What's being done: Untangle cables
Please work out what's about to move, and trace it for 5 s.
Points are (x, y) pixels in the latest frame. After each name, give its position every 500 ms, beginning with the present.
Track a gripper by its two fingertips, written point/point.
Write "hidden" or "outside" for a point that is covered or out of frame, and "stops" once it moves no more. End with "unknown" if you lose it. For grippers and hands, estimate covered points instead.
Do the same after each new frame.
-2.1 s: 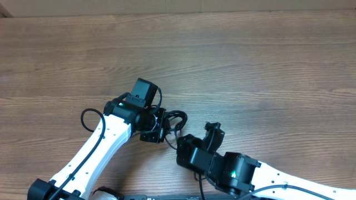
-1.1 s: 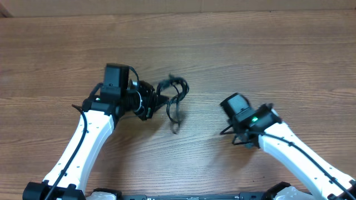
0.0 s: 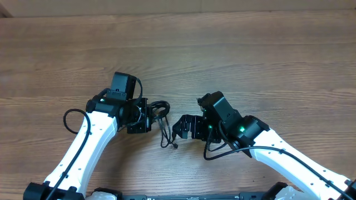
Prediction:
black cable bundle: (162, 119) (155, 121) (160, 123) (159, 123) (159, 123) (167, 119) (170, 82) (177, 78) (179, 81) (165, 88) (163, 87)
robot's left gripper: (153, 120)/(153, 119) (144, 121)/(144, 121) (151, 123)/(151, 123) (147, 122)/(147, 121) (148, 121)/(148, 121) (158, 119)/(158, 119) (157, 81)/(157, 81) (163, 78)/(163, 78) (173, 79)/(173, 79) (149, 92)/(149, 92) (154, 75)/(154, 74)
robot's right gripper: (175, 129)/(198, 132) (163, 135)/(185, 133) (171, 127)/(196, 129) (171, 125)/(196, 126) (168, 132)/(193, 128) (185, 128)/(209, 127) (218, 117)/(241, 125) (202, 119)/(225, 118) (193, 142)/(210, 131) (185, 143)/(201, 136) (173, 148)/(184, 143)

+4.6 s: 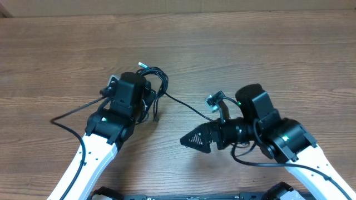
black cable bundle: (161, 89) (163, 86) (165, 84) (172, 85) (188, 93) (194, 96) (192, 96) (187, 95) (186, 91) (188, 97) (200, 101)
robot's left gripper: (147, 91)/(147, 91) (155, 74)/(155, 74) (136, 95)/(136, 95) (160, 84)/(160, 84) (179, 90)/(179, 90) (188, 96)/(188, 96) (184, 95)/(184, 95) (182, 93)/(182, 93) (174, 88)/(174, 88) (174, 87)/(174, 87) (186, 94)/(186, 94)
robot's right gripper: (182, 141)/(197, 134) (172, 146)/(183, 143) (172, 148)/(182, 146) (185, 129)/(202, 125) (189, 113)/(206, 110) (187, 109)/(201, 108) (184, 107)/(196, 105) (184, 110)/(186, 109) (181, 119)/(181, 119) (192, 112)/(192, 112) (203, 102)/(203, 102)

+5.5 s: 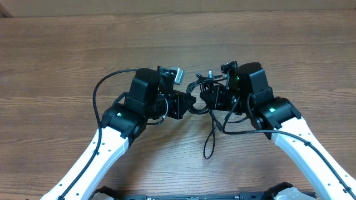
black cable bundle: (205, 104) (205, 105) (207, 106) (203, 109) (197, 108) (194, 100) (192, 98) (195, 93) (192, 88) (184, 78) (187, 82)
robot's left gripper: (195, 100)/(195, 100) (205, 102)/(205, 102) (200, 90)/(200, 90) (195, 91)/(195, 91) (181, 92)/(182, 92) (175, 90)/(175, 90) (172, 90)/(172, 89) (175, 91)/(175, 90) (176, 92)/(176, 92) (177, 92)/(177, 92) (182, 93)/(182, 92)
robot's right gripper: (203, 94)/(203, 94) (195, 94)/(199, 95) (196, 90)/(217, 95) (235, 94)/(259, 99) (216, 119)/(236, 127) (179, 120)/(200, 117) (178, 97)/(196, 98) (186, 95)/(196, 99) (184, 92)/(193, 97) (183, 85)/(195, 87) (180, 91)/(182, 91)

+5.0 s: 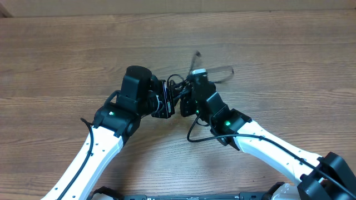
black cable bundle: (187, 82) (187, 97) (169, 100) (165, 98) (167, 98) (171, 104) (164, 107) (160, 108) (160, 110) stops
robot's left gripper: (182, 93)/(182, 92) (176, 96)/(176, 95) (151, 94)/(151, 94) (149, 95)/(149, 94) (155, 97)/(155, 96) (159, 97)/(159, 97) (150, 96)/(150, 95) (144, 99)/(144, 99) (143, 105)/(143, 105) (151, 108)/(151, 108) (151, 107)/(151, 107)
robot's right gripper: (180, 91)/(182, 91) (188, 114)/(189, 114) (210, 123)/(210, 123) (178, 117)/(196, 110) (170, 116)/(182, 111) (175, 110)/(177, 109) (175, 133)/(176, 132) (187, 130)/(191, 128) (159, 132)/(168, 127) (155, 120)/(165, 117) (150, 117)/(160, 115)

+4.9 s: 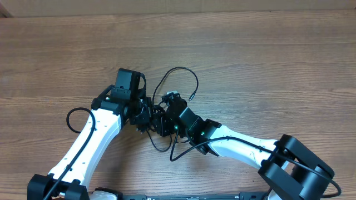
black cable bundle: (161, 112) (162, 112) (157, 116) (164, 96) (178, 88) (192, 89) (187, 89) (172, 91) (174, 88) (178, 87) (180, 89)
robot's left gripper: (151, 107)/(151, 107) (151, 107)/(151, 107) (141, 101)/(141, 101) (151, 78)/(151, 78) (171, 73)/(171, 73) (184, 78)/(184, 78) (177, 71)/(177, 71) (151, 66)/(151, 66) (149, 65)/(149, 65) (171, 72)/(171, 71) (176, 73)/(176, 73)
robot's right gripper: (152, 118)/(161, 116) (152, 119)/(152, 119) (182, 124)/(182, 124) (221, 127)/(231, 125) (193, 119)/(209, 114) (178, 105)/(197, 103) (200, 120)/(200, 120) (211, 126)/(211, 126) (213, 112)/(239, 120) (173, 113)/(193, 110) (188, 108)/(188, 108)

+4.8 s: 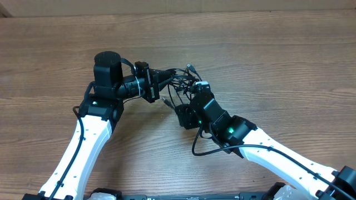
black cable bundle: (181, 88) (176, 95) (170, 96) (171, 91) (175, 103) (178, 115) (178, 114) (178, 113) (179, 113) (182, 114) (186, 115)
robot's left gripper: (176, 74)/(176, 73) (163, 69)/(163, 69) (148, 75)/(148, 75) (161, 61)/(161, 61) (178, 116)/(179, 116) (169, 126)/(169, 126) (169, 124)/(169, 123) (170, 122)/(170, 122) (170, 121)/(170, 121) (170, 121)/(170, 121) (174, 122)/(174, 122)
robot's right gripper: (178, 108)/(193, 106) (202, 121)/(202, 121) (240, 129)/(242, 129) (217, 126)/(245, 130) (215, 133)/(243, 143) (226, 133)/(252, 147) (225, 135)/(252, 149) (227, 135)/(255, 147) (267, 123)/(295, 137) (261, 125)/(289, 138) (256, 128)/(283, 140)

